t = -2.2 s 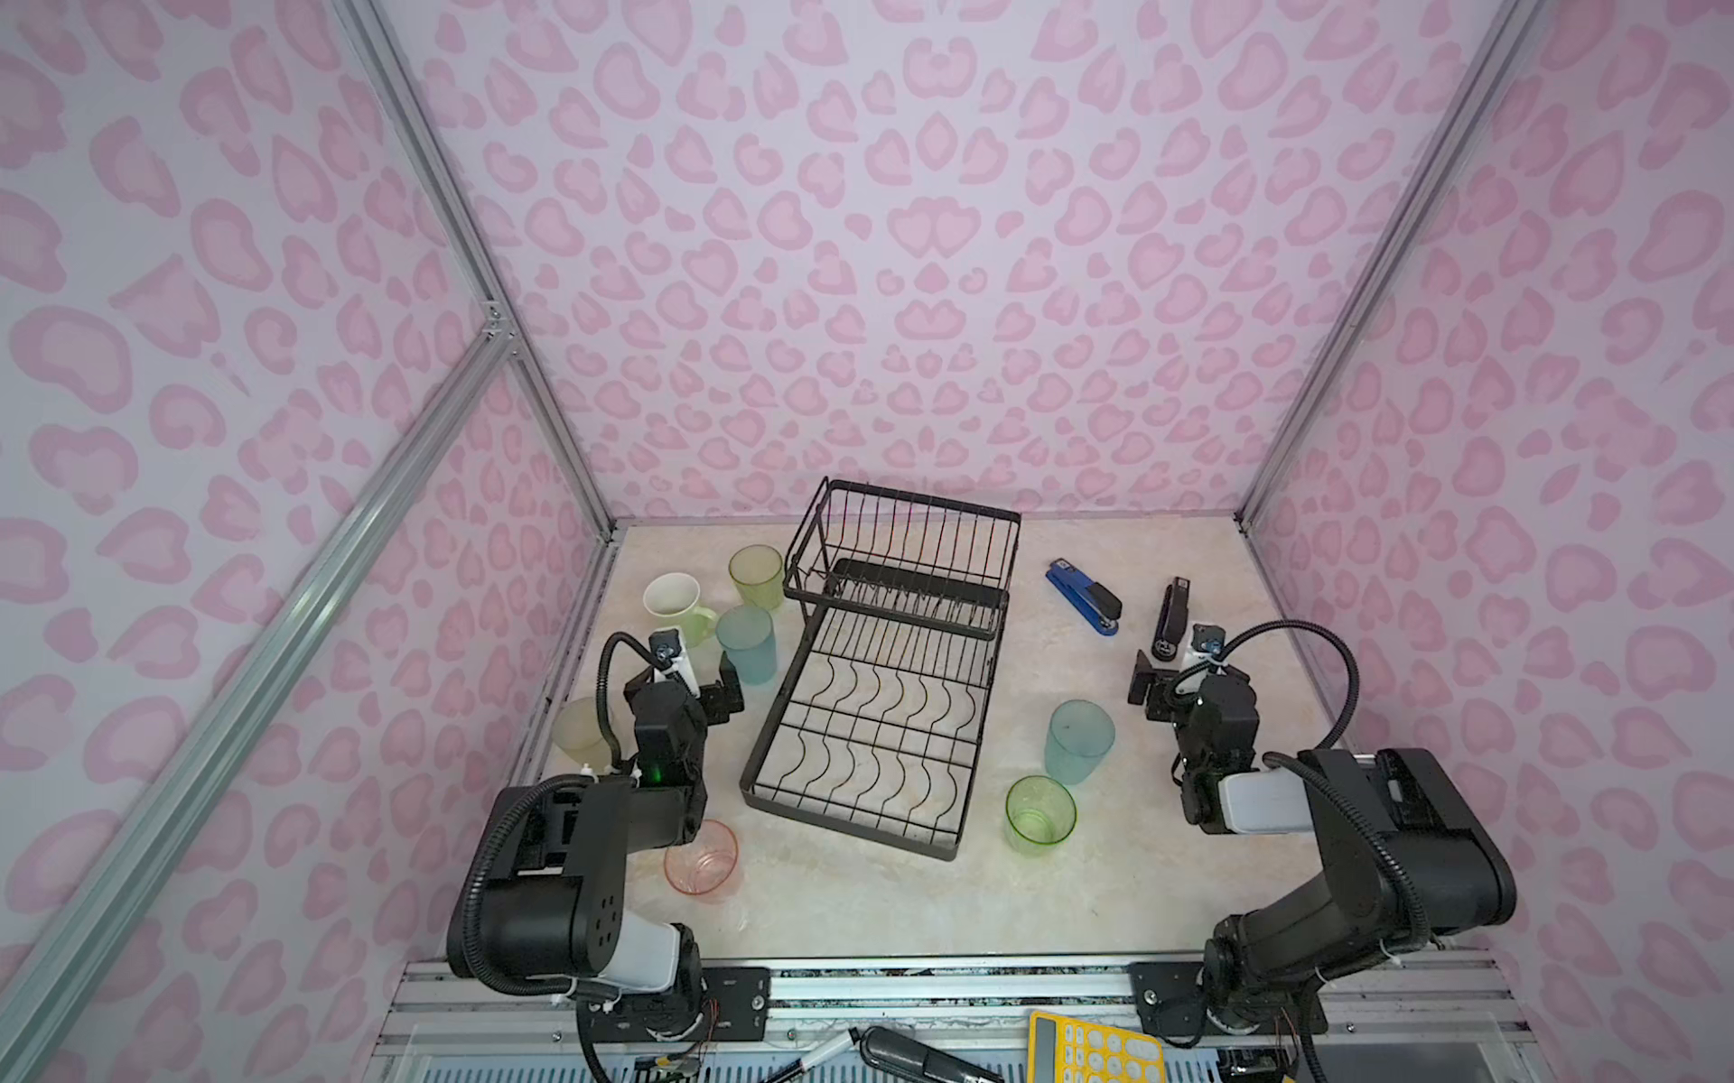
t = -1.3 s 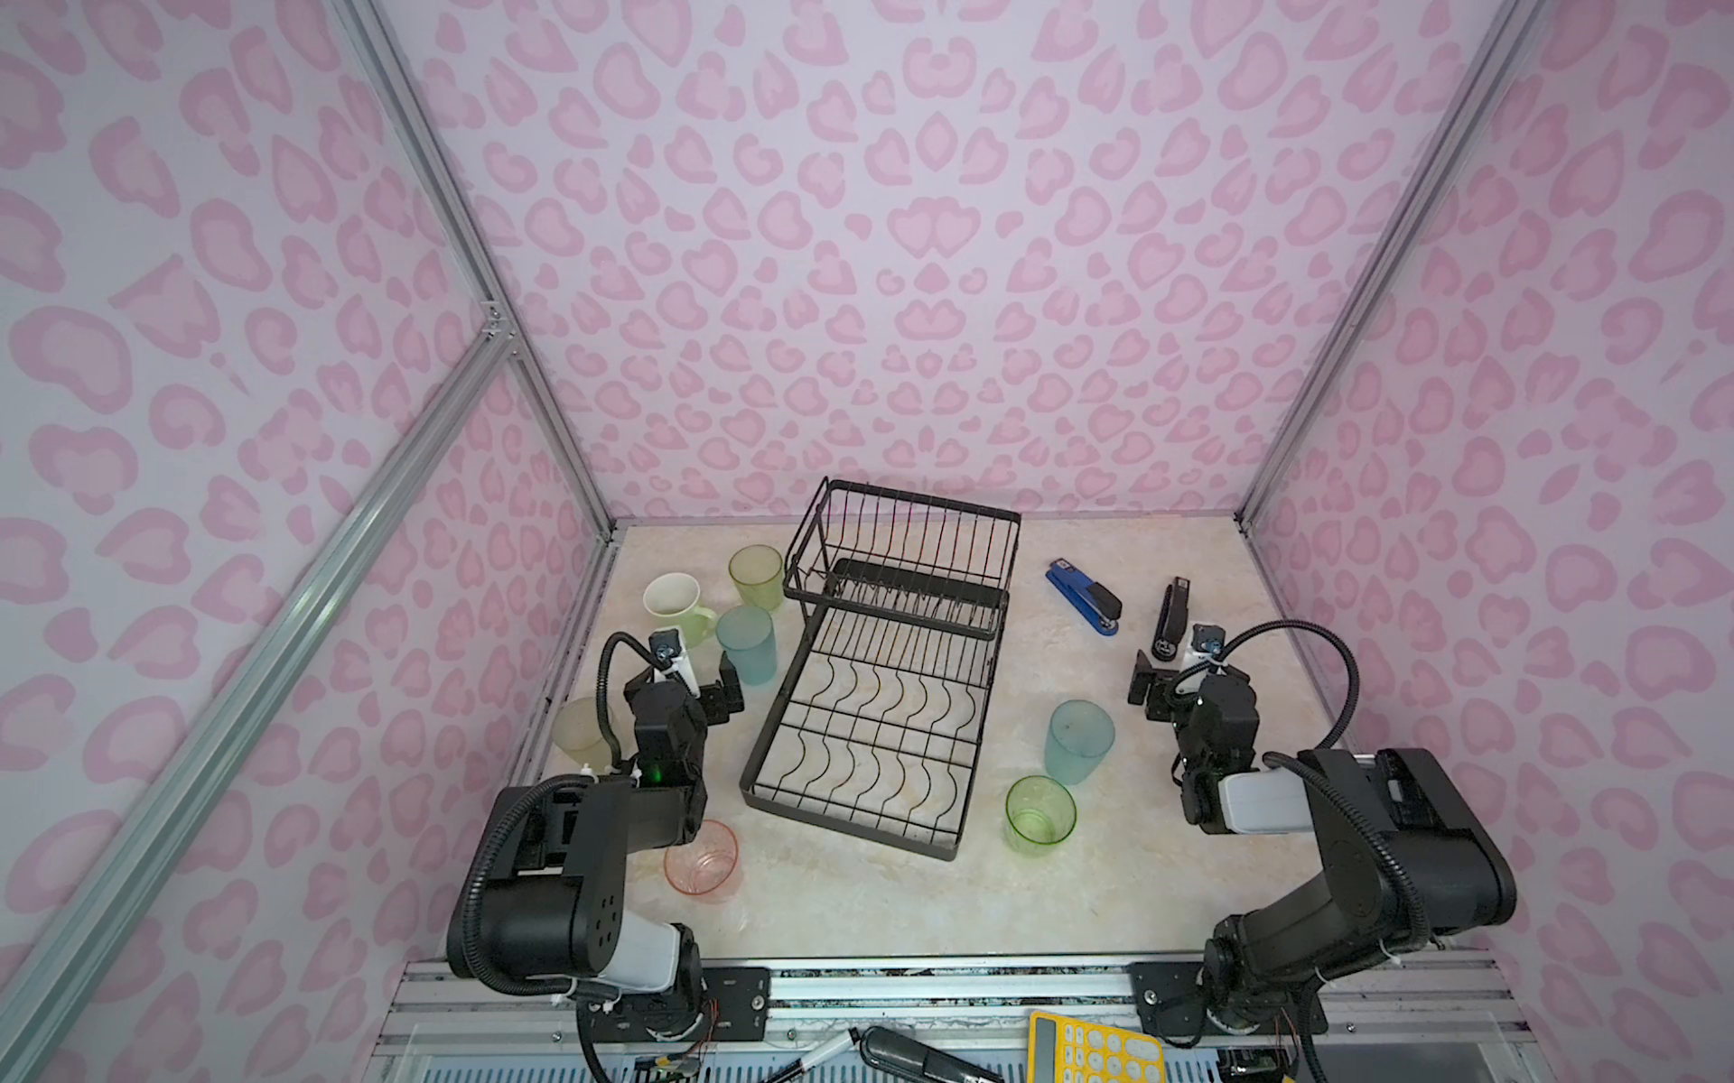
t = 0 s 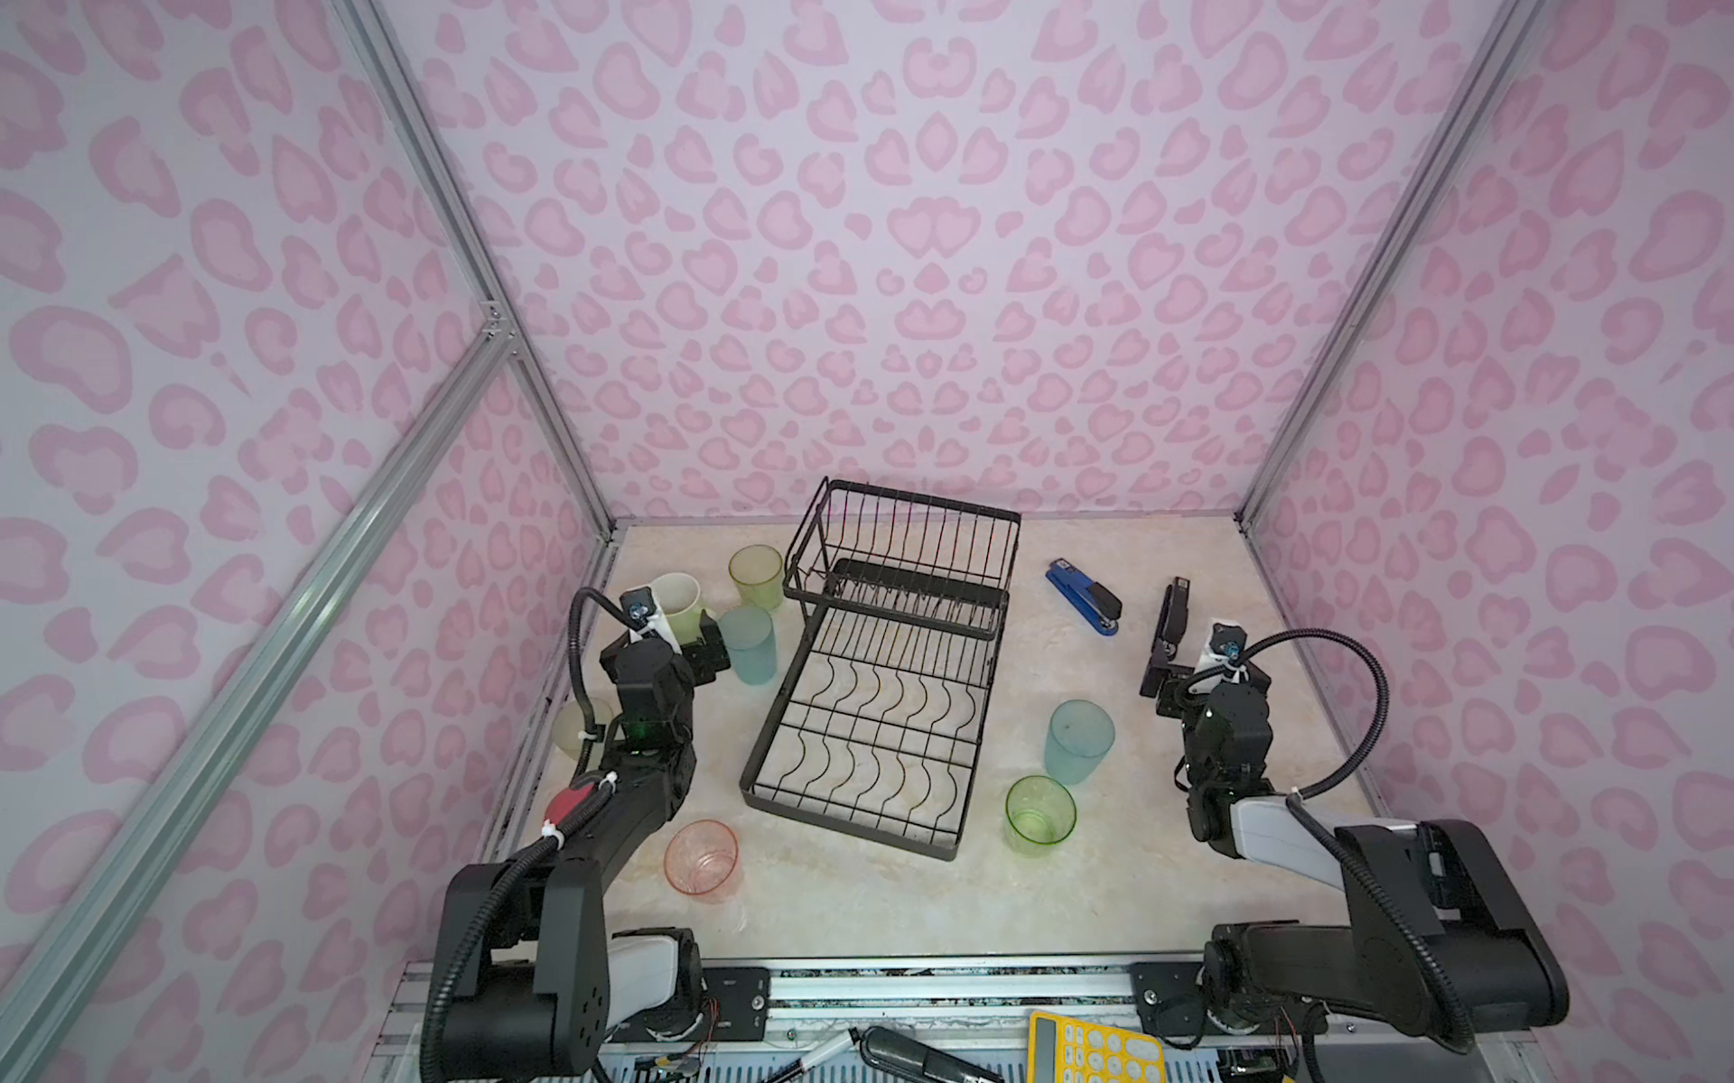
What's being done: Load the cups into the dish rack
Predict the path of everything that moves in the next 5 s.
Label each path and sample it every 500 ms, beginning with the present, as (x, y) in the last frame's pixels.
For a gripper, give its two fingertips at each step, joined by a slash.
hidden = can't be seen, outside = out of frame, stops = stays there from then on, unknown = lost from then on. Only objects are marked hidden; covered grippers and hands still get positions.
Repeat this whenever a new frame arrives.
translucent blue cup: (748, 644) (748, 644) (748, 644) (748, 644) (748, 644) (749, 644) (749, 636) (725, 608) (709, 571) (771, 515) (834, 458)
robot's left gripper: (634, 631)/(704, 613) (634, 606)/(702, 576) (686, 663)/(734, 636) (705, 648)/(742, 627) (711, 655)/(736, 642) (717, 649)/(728, 643) (717, 643)/(721, 641) (690, 621)/(695, 619) (656, 577)/(661, 575) (679, 506)/(683, 503) (773, 450)/(776, 448)
robot's right gripper: (1161, 644)/(1234, 655) (1171, 592)/(1241, 616) (1133, 644)/(1195, 666) (1114, 661)/(1174, 679) (1108, 663)/(1167, 679) (1100, 659)/(1159, 674) (1097, 655)/(1156, 669) (1102, 646)/(1161, 660) (1100, 631)/(1159, 645) (1115, 591)/(1174, 607) (1045, 521)/(1092, 539)

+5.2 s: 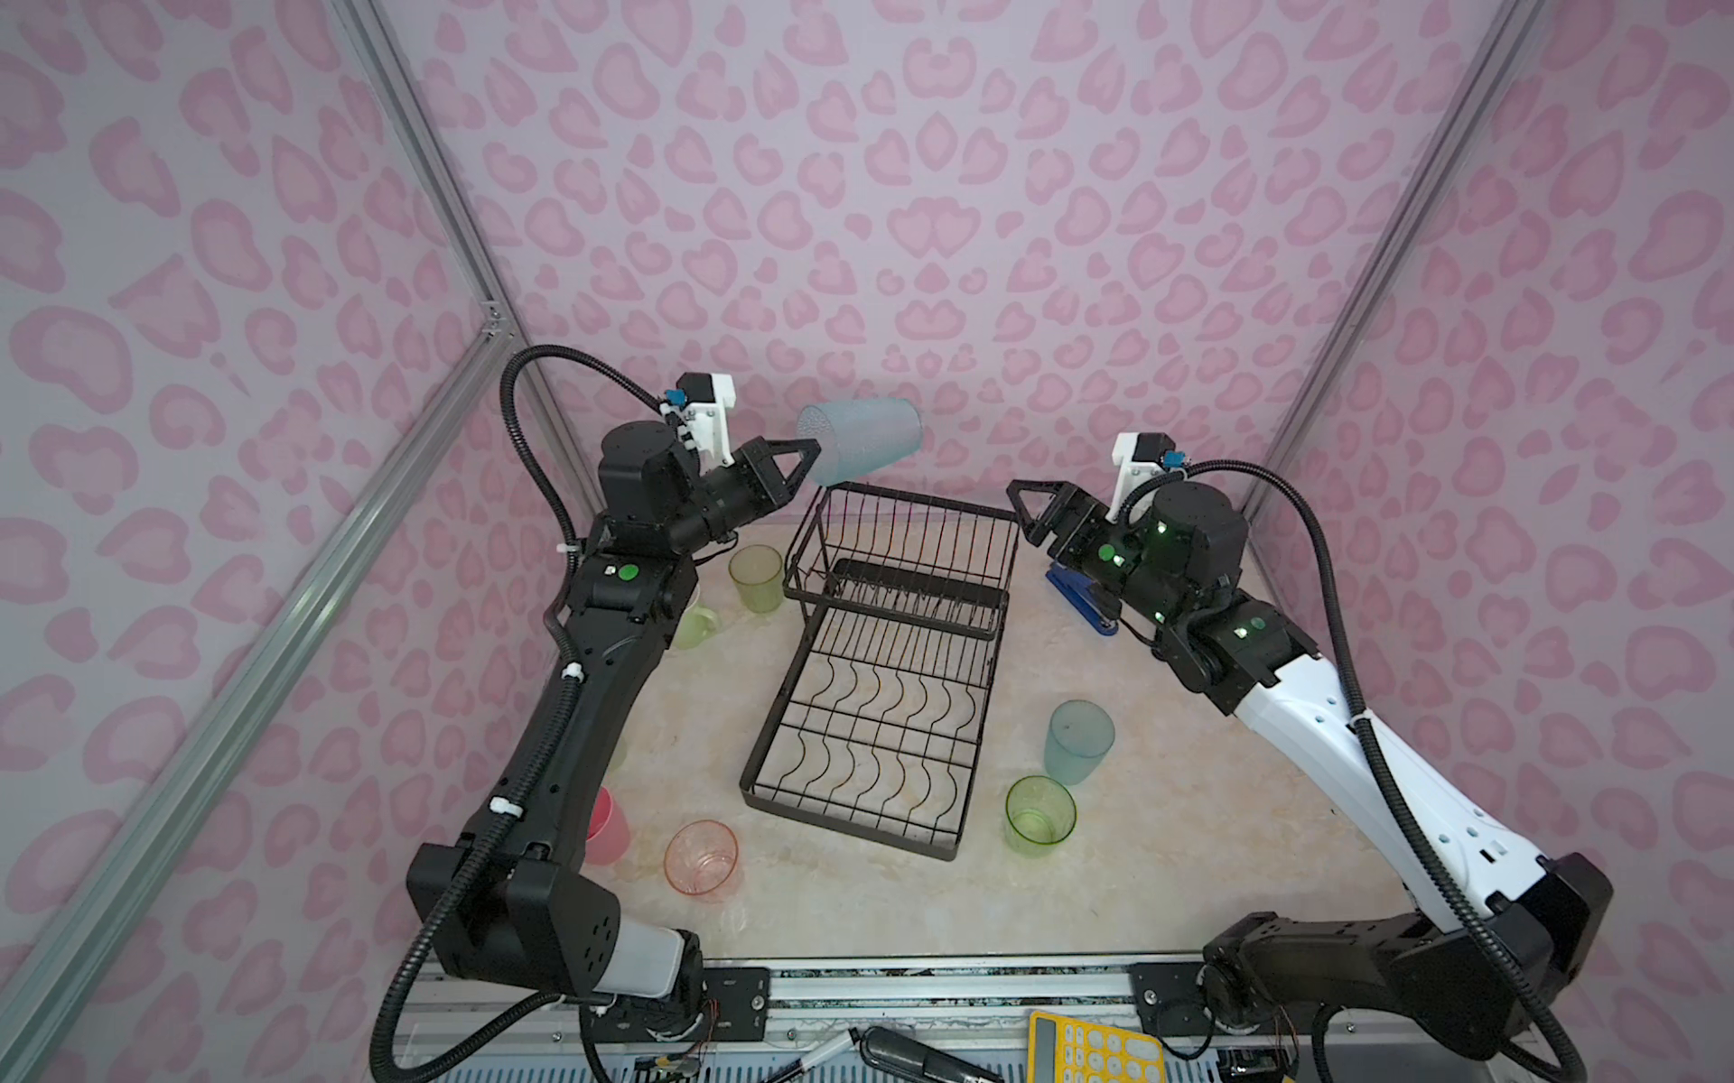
translucent blue cup: (859, 436) (910, 451) (961, 466) (983, 471) (1010, 473) (991, 490) (921, 507) (868, 507) (846, 519) stops
robot's left gripper: (814, 447)/(817, 445) (892, 464)/(894, 463) (934, 477)/(936, 476) (945, 473)/(947, 472) (927, 477)/(951, 468) (843, 485)/(891, 463) (728, 551)/(784, 518) (702, 621)/(759, 585) (701, 641)/(759, 605) stops
robot's right gripper: (1011, 485)/(1048, 508) (1002, 427)/(1006, 469) (1009, 420)/(998, 467) (1018, 427)/(1009, 465) (1046, 423)/(1044, 458) (1024, 436)/(1053, 459) (902, 467)/(950, 463) (842, 473)/(887, 458) (811, 486)/(853, 467) (805, 506)/(845, 486) (801, 499)/(864, 472)

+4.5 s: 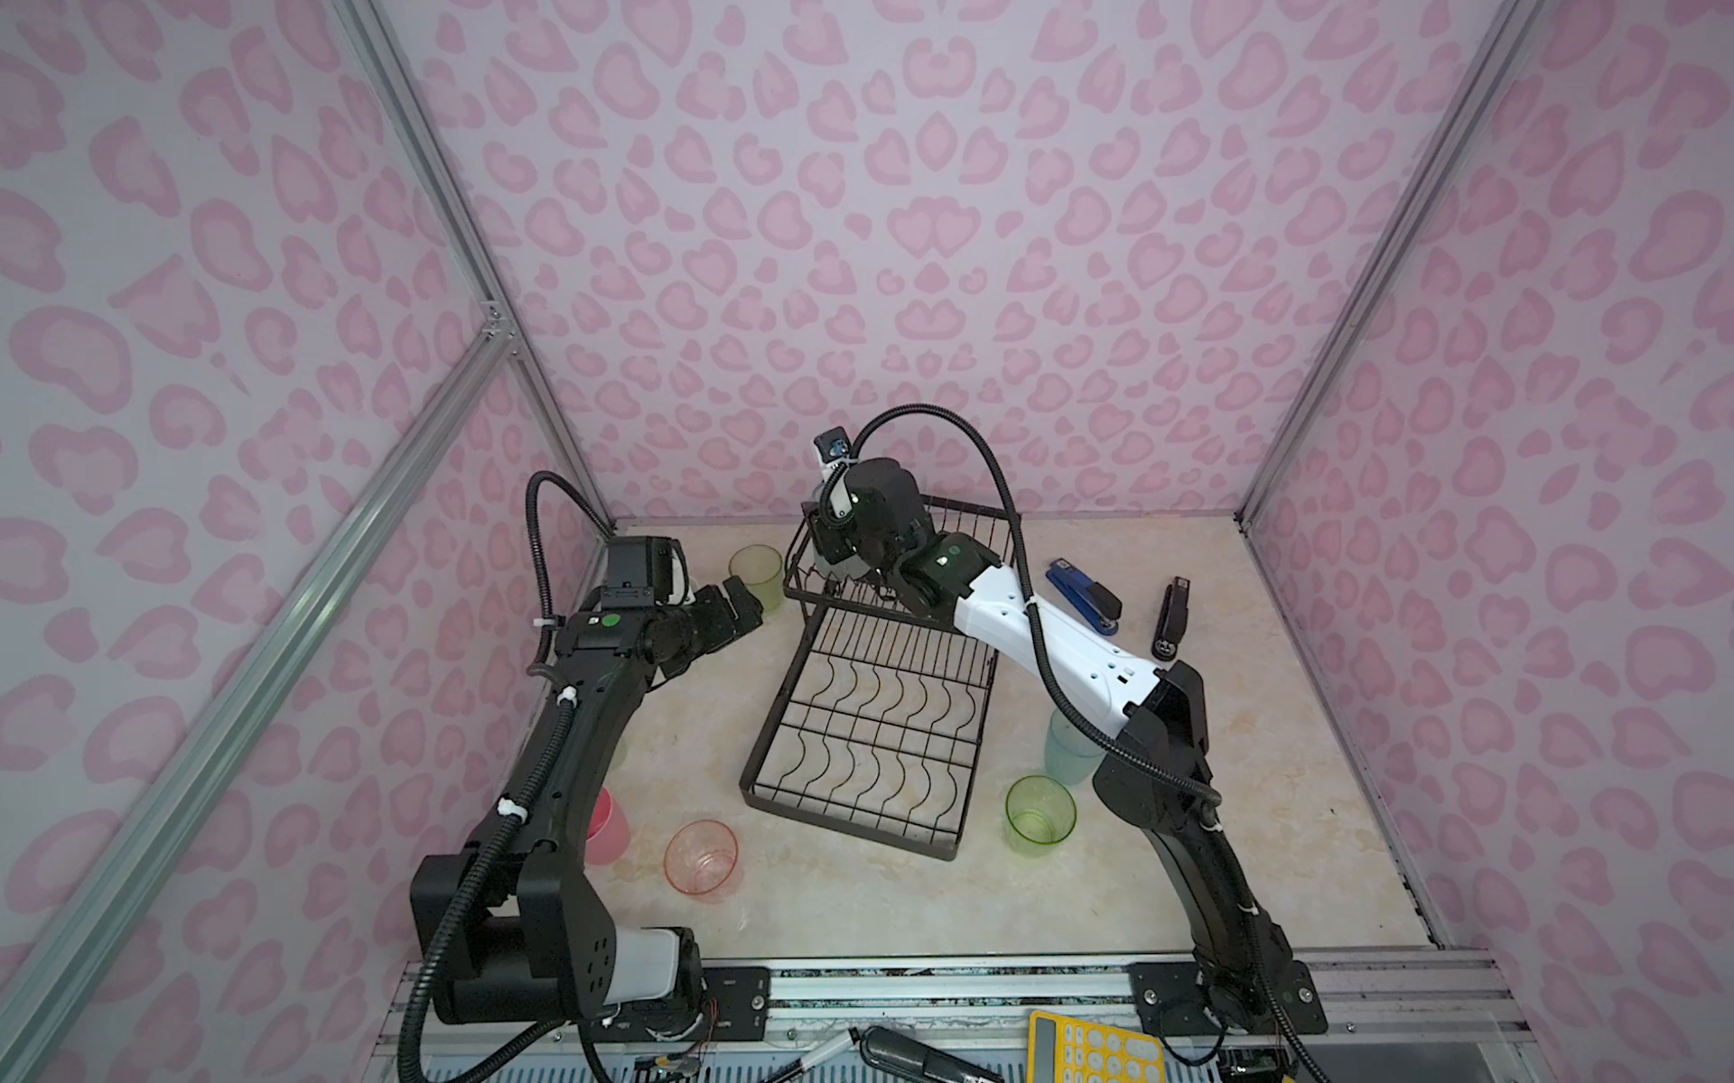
robot's left gripper: (701, 641)/(759, 606) (697, 636)/(755, 601) (673, 629)/(736, 593) (662, 630)/(716, 592) (703, 606)/(735, 572) (729, 588)/(751, 559) (741, 598)/(759, 572) (748, 594)/(755, 584) (748, 590)/(750, 587) (739, 594)/(742, 592) (729, 577)/(732, 574)
robot's right gripper: (805, 506)/(845, 486) (801, 499)/(864, 472) (855, 491)/(923, 465) (962, 537)/(1029, 522) (1007, 568)/(1071, 560) (1027, 587)/(1090, 582) (1038, 591)/(1102, 586) stops

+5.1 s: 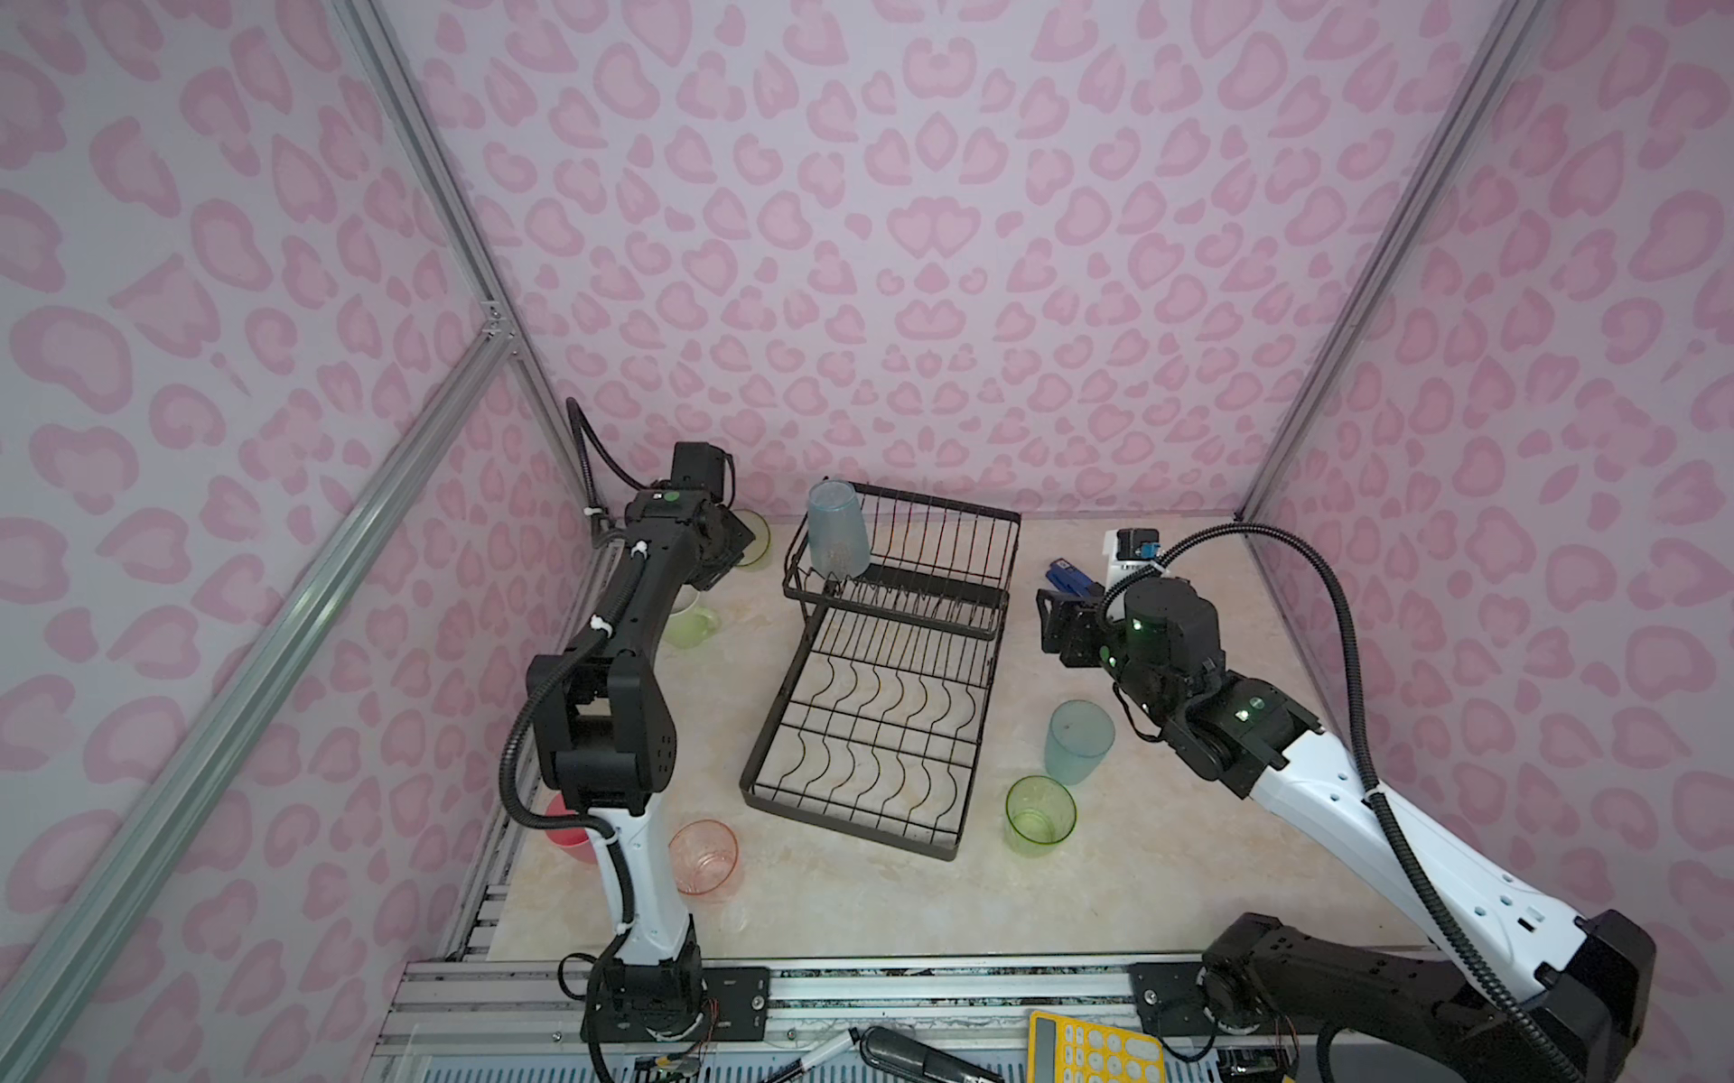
translucent yellow-green cup: (740, 541) (779, 522) (819, 503) (861, 490) (913, 505) (966, 519) (1008, 531) (1011, 533) (1019, 512) (967, 518) (916, 525)
robot's left gripper: (723, 559)/(726, 557) (688, 512)/(691, 509) (720, 489)/(724, 486) (845, 497)/(848, 497) (932, 525)/(935, 525) (964, 520)/(967, 521) (983, 523)/(986, 524) (965, 514)/(991, 519) (869, 507)/(928, 506) (713, 538)/(784, 523) (695, 622)/(765, 602)
robot's right gripper: (1039, 594)/(1098, 595) (1033, 594)/(1091, 595) (1029, 588)/(1085, 592) (1011, 526)/(1049, 550) (1027, 477)/(1028, 523) (1020, 479)/(1015, 531) (1023, 482)/(1017, 535) (1036, 488)/(1031, 529) (1032, 467)/(1046, 500) (922, 478)/(969, 481) (887, 505)/(936, 492)

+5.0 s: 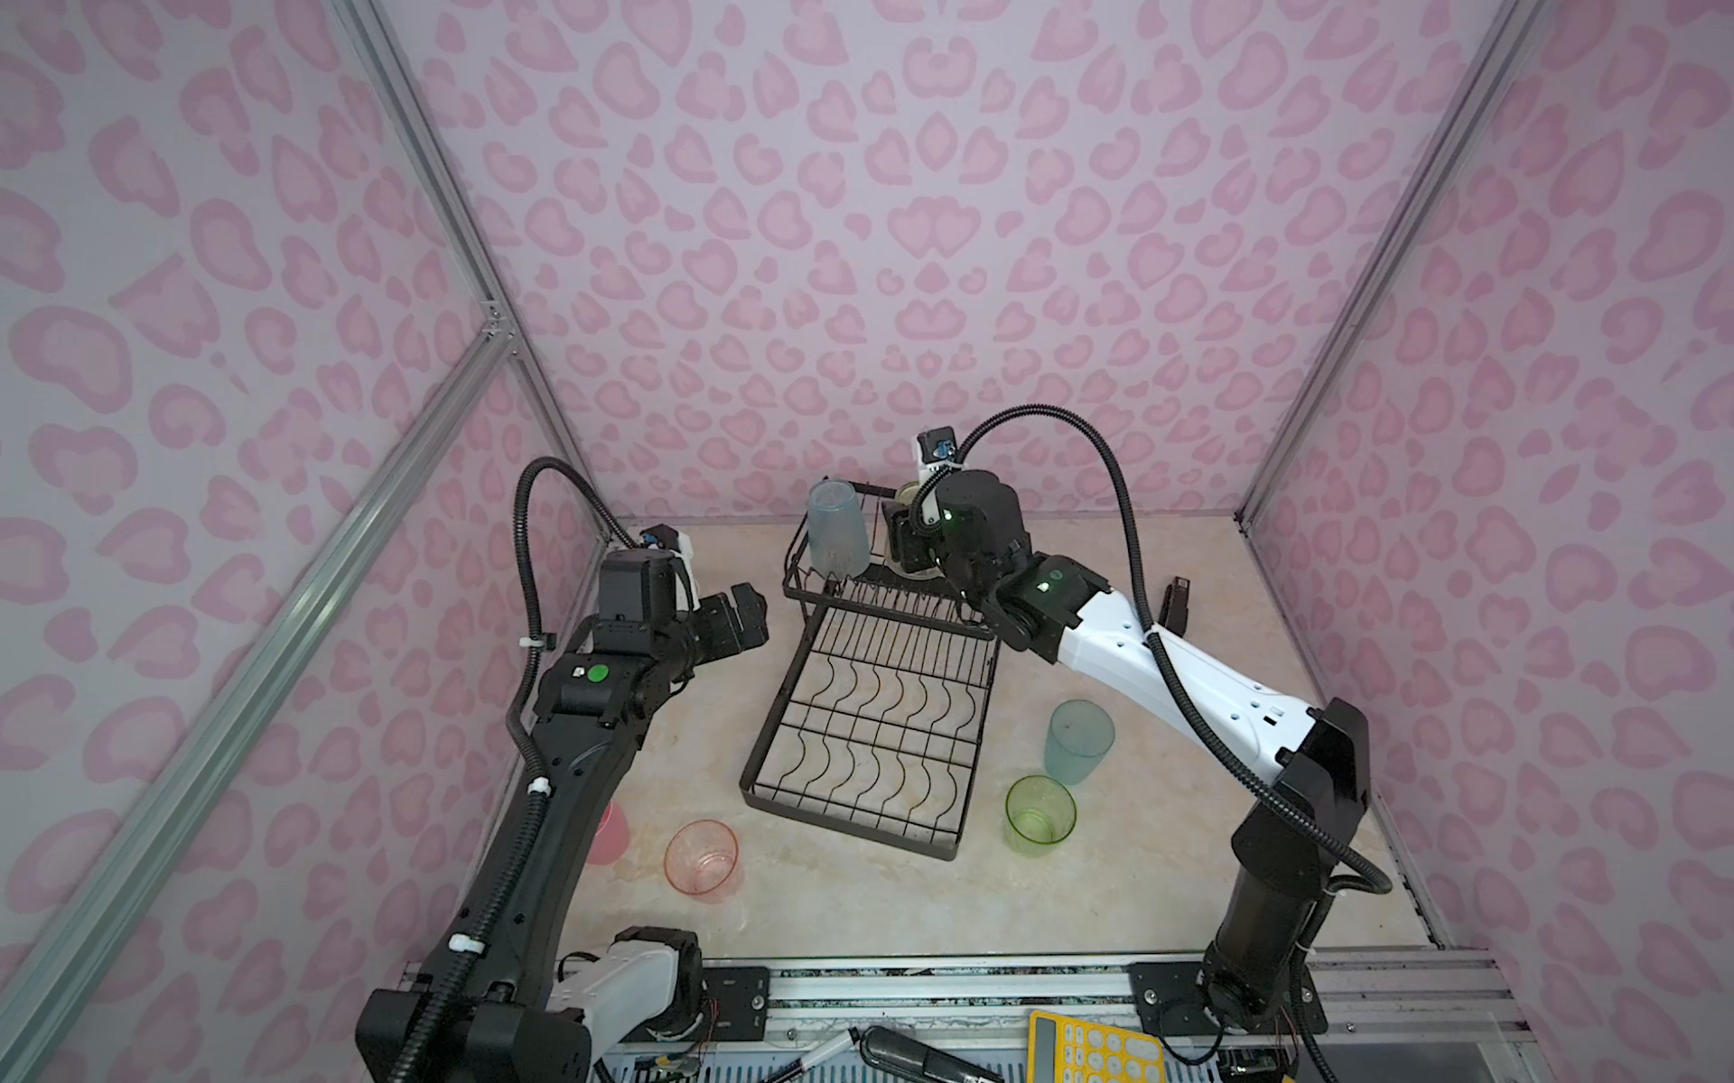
robot's left gripper: (695, 622)/(765, 602) (694, 625)/(763, 609) (694, 626)/(761, 610) (687, 627)/(759, 610) (674, 629)/(744, 609) (611, 660)/(677, 623) (596, 719)/(652, 674) (591, 732)/(639, 689) (596, 730)/(630, 695) (610, 722)/(621, 710) (610, 709)/(614, 705)
robot's right gripper: (887, 505)/(936, 492) (872, 514)/(918, 498) (870, 520)/(919, 504) (876, 505)/(946, 487) (908, 490)/(980, 477) (967, 561)/(1035, 544) (979, 616)/(1042, 595) (962, 622)/(1018, 605) (952, 615)/(1008, 599) (959, 620)/(1014, 603) (974, 630)/(1030, 615)

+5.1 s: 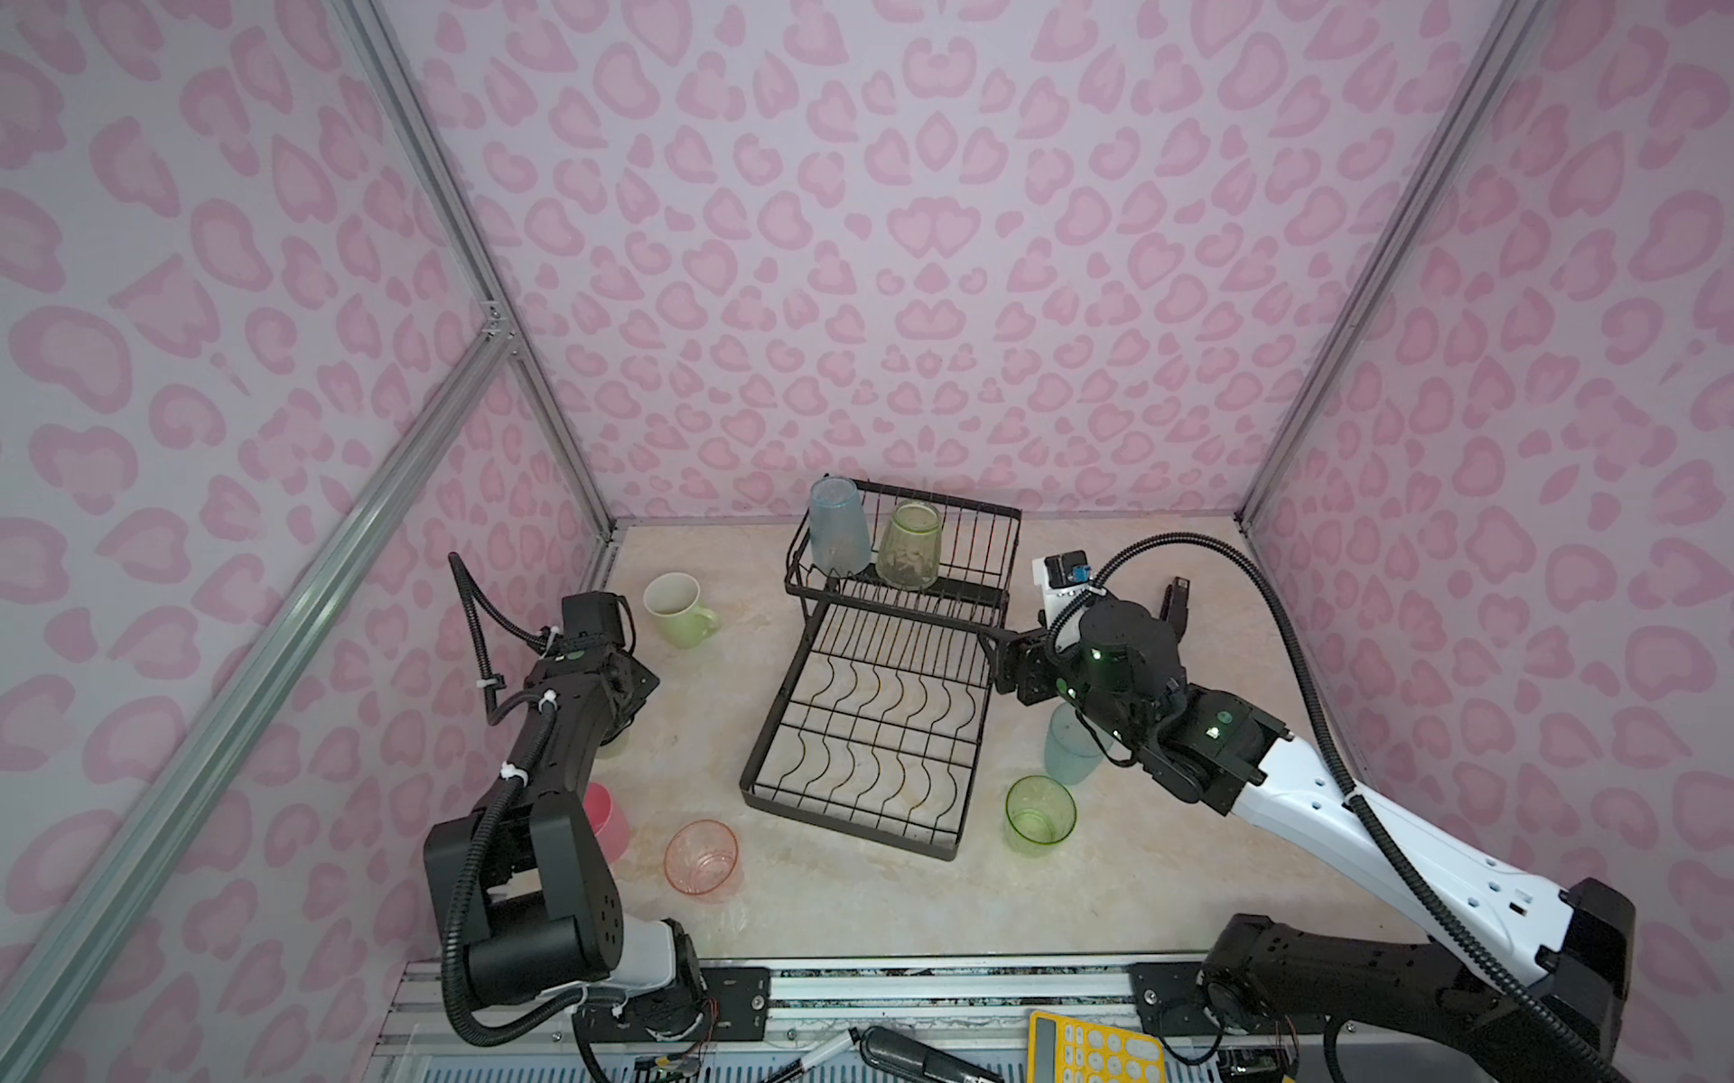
translucent pale amber cup: (588, 726) (635, 635) (683, 558) (772, 526) (889, 524) (971, 523) (997, 525) (1012, 523) (1026, 521) (1016, 517) (984, 512)
robot's left gripper: (615, 707)/(619, 703) (658, 631)/(662, 628) (684, 544)/(688, 541) (785, 491)/(788, 490) (902, 508)/(904, 509) (970, 532)/(973, 533) (994, 529)/(996, 530) (1001, 526)/(1004, 527) (975, 523)/(998, 535) (880, 533)/(932, 544) (761, 571)/(836, 571)
robot's right gripper: (979, 632)/(1035, 617) (995, 629)/(1053, 615) (999, 607)/(1056, 600) (1013, 559)/(1063, 571) (1027, 498)/(1051, 533) (1025, 478)/(1031, 524) (1018, 483)/(1016, 530) (1028, 487)/(1024, 523) (1052, 482)/(1053, 515) (1037, 486)/(1060, 511) (971, 481)/(1014, 491)

